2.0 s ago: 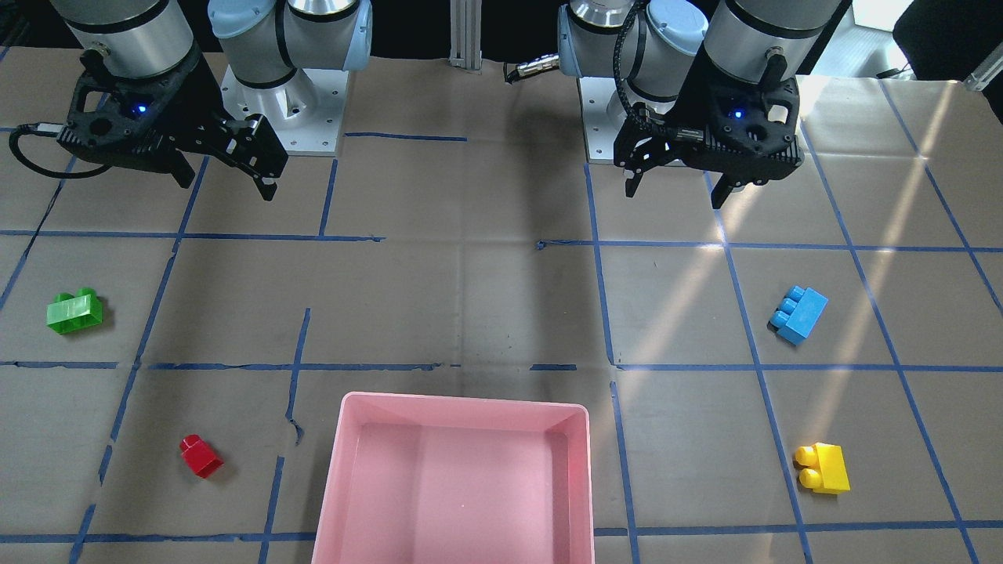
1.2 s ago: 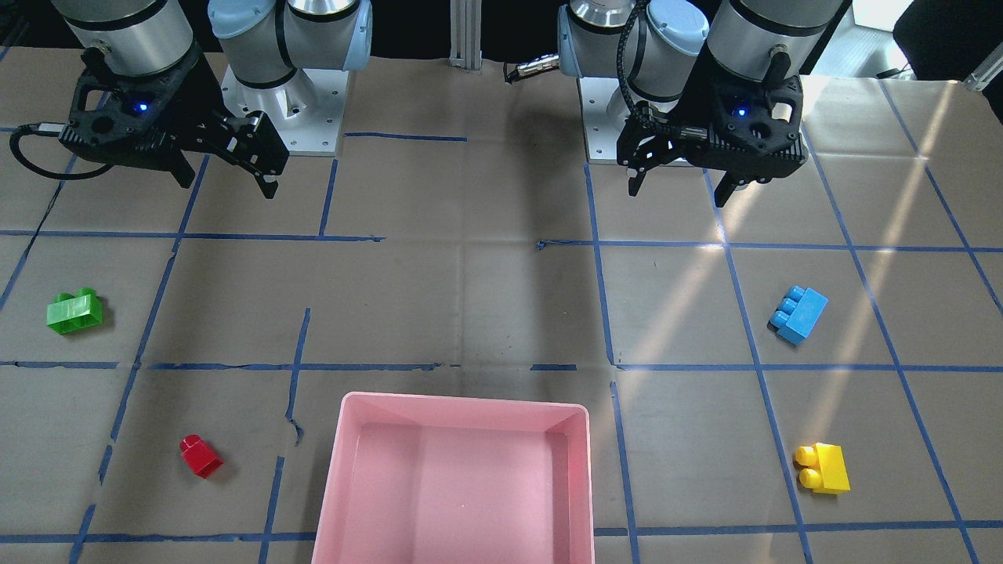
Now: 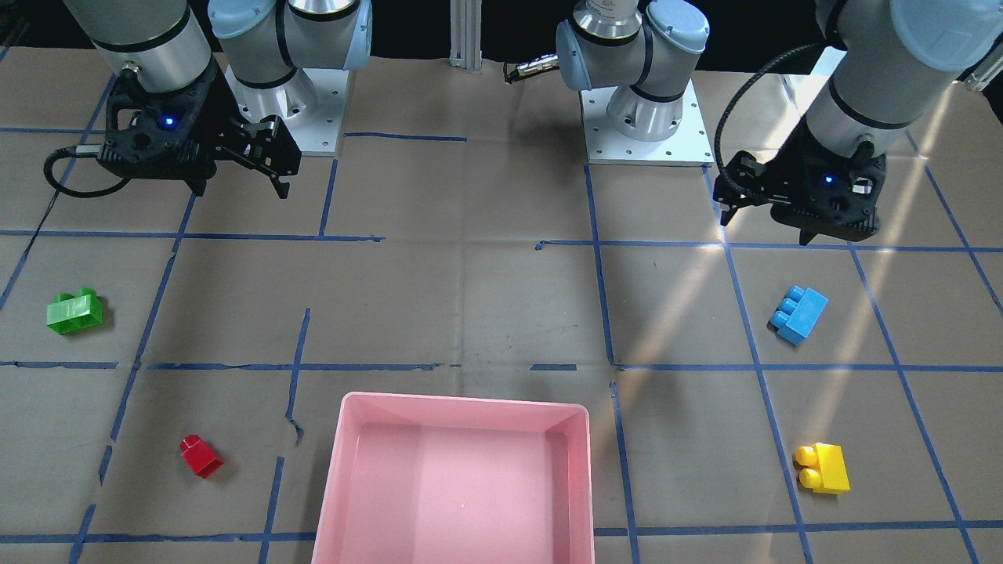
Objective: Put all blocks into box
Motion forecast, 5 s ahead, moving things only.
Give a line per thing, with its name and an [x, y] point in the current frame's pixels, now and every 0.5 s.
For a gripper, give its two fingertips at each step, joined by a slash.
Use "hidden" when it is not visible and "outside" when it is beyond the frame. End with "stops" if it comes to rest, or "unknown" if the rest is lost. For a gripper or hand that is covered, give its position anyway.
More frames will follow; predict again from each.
blue block: [798, 313] [798, 313] [798, 313] [798, 313] [798, 315] [798, 316] [801, 319] [799, 331] [784, 362] [770, 393] [628, 428]
robot's left gripper: [797, 240]/[726, 222] [846, 282]/[785, 257] [836, 302]/[784, 276] [819, 312]/[772, 288] [820, 318]/[774, 294] [820, 323]/[776, 300] [815, 324]/[778, 305] [821, 327]/[789, 310] [838, 365]/[801, 339] [786, 406]/[749, 371] [634, 448]/[612, 404]
robot's right gripper: [285, 195]/[209, 193] [254, 201]/[178, 214] [143, 214]/[67, 230] [50, 235]/outside [60, 264]/outside [77, 278]/[12, 293] [89, 288]/[28, 305] [98, 294]/[39, 312] [106, 298]/[49, 316] stops

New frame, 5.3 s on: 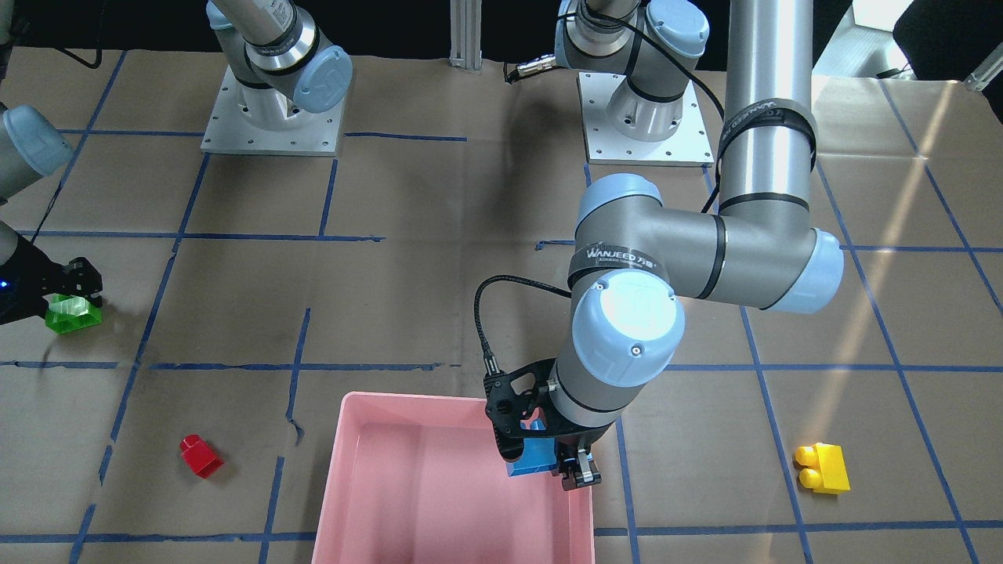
blue block: [534, 451] [506, 464] stops
green block: [72, 312] [60, 308] [76, 311] [106, 317] [136, 323] [299, 368] [337, 405] [375, 442] [397, 453] [404, 452] [411, 451]
yellow block: [823, 468] [823, 468] [823, 468] [823, 468] [823, 468] [823, 468] [823, 468] [823, 468] [826, 470] [835, 473] [845, 476]
robot's left gripper: [560, 468]/[547, 423] [519, 489]/[512, 445] [515, 489]/[507, 436] [583, 486]/[563, 420] [735, 471]/[688, 409] [832, 452]/[774, 407] [854, 463]/[796, 433] [852, 465]/[797, 443] [850, 471]/[796, 451] [838, 472]/[800, 458] [852, 474]/[811, 458]
robot's right gripper: [99, 304]/[54, 316] [92, 303]/[47, 315] [72, 287]/[24, 298] [74, 290]/[21, 298] [173, 319]/[117, 323] [325, 363]/[271, 363] [398, 416]/[347, 418] [409, 443]/[361, 445] [426, 443]/[376, 446] [432, 434]/[366, 436] [371, 437]/[298, 442]

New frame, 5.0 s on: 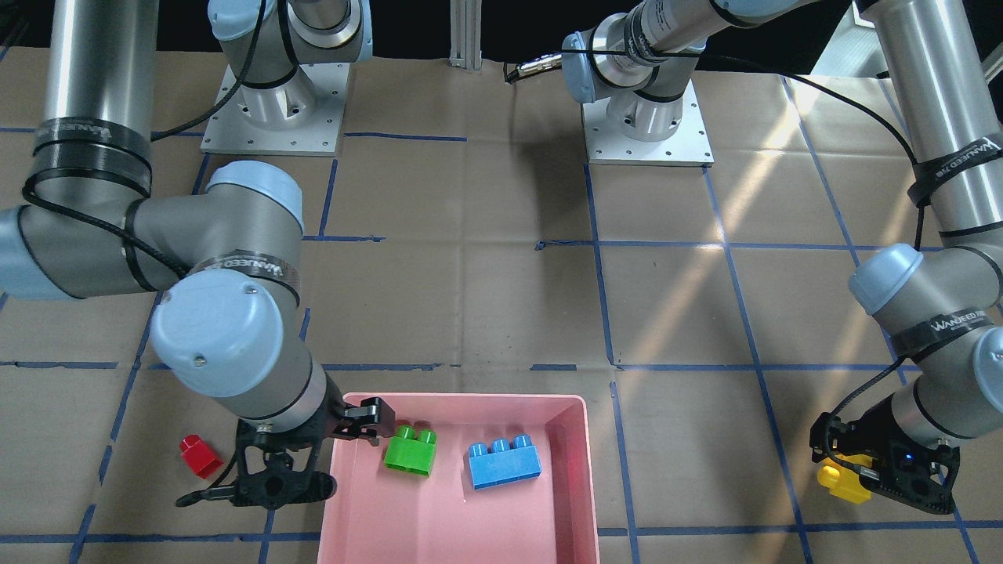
yellow block: [845, 476] [717, 461] [590, 446] [498, 435] [477, 435] [456, 434] stops
red block: [201, 456] [201, 456] [201, 456] [201, 456] [201, 456] [201, 456] [219, 449] [238, 441] [257, 434] [345, 484] [388, 510]
robot's left gripper: [852, 474]/[811, 458] [755, 481]/[713, 454] [585, 453]/[557, 419] [510, 443]/[492, 409] [514, 457]/[485, 401] [608, 446]/[561, 388] [686, 341]/[624, 290] [718, 253]/[640, 223] [714, 199]/[637, 194] [711, 184]/[637, 188] [712, 188]/[638, 192]
robot's right gripper: [371, 437]/[298, 442] [237, 444]/[159, 469] [174, 428]/[103, 474] [203, 427]/[140, 471] [224, 432]/[166, 474] [225, 443]/[177, 477] [215, 452]/[188, 472] [204, 446]/[180, 462] [271, 428]/[243, 440] [365, 472]/[337, 478] [412, 506]/[387, 508]

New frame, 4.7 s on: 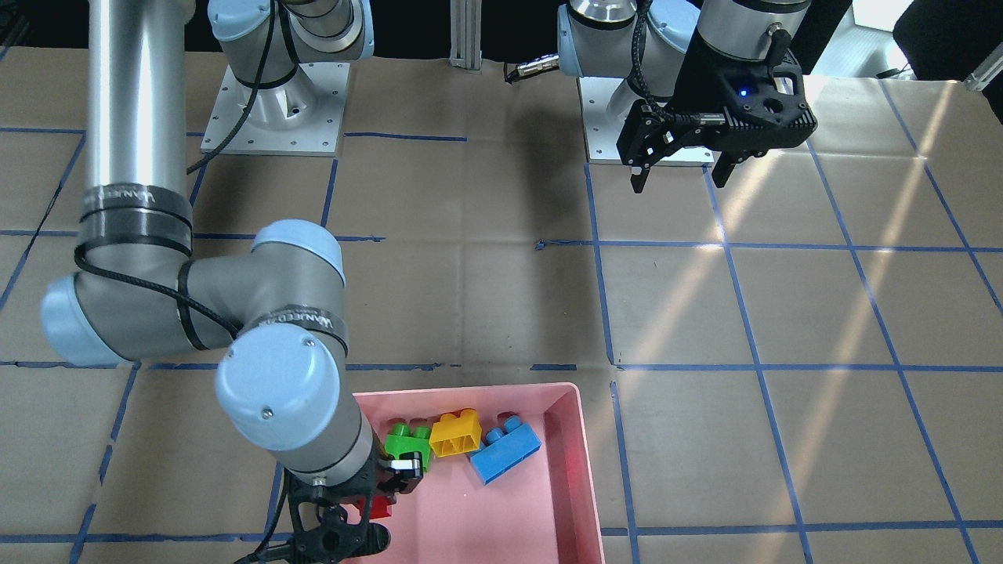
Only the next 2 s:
red block: [375, 501] [395, 514] stops
robot's right gripper: [391, 492]/[363, 496] [416, 506]/[384, 508] [412, 475]/[340, 478] [329, 365]/[251, 366] [292, 234]/[216, 234]

